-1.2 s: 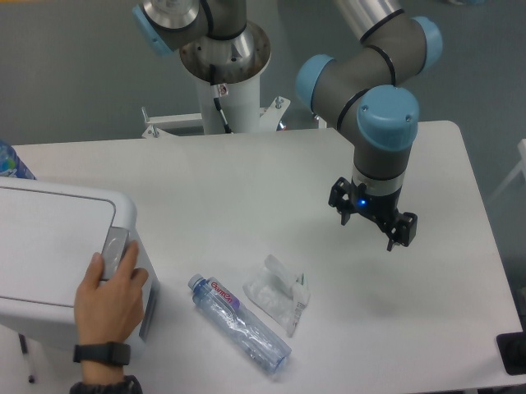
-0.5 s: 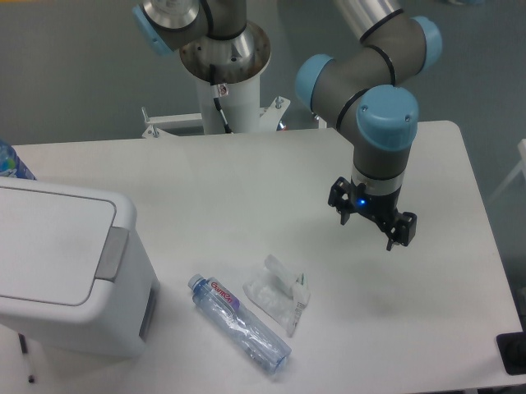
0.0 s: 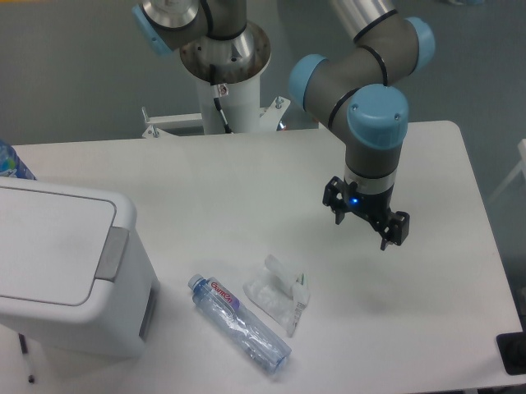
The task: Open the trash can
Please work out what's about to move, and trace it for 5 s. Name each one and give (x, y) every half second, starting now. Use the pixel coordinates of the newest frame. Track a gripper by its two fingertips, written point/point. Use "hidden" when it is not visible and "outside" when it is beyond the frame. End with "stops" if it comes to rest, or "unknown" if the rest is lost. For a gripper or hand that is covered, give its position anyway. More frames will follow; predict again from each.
gripper: (384, 244)/(343, 220) (384, 242)/(342, 220) (369, 242)/(318, 227) (329, 240)/(271, 228) (270, 262)/(204, 251) (207, 274)/(143, 259) (186, 276)/(124, 259) (181, 277)/(119, 260) (182, 277)/(120, 260) (190, 282)/(126, 264) (318, 281)/(254, 269)

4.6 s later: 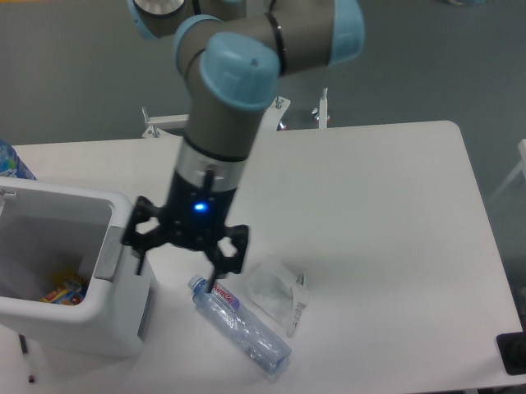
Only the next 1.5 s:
gripper: (198, 285)/(134, 268) (331, 280)/(268, 268) (405, 278)/(349, 264) (401, 261)/(353, 236)

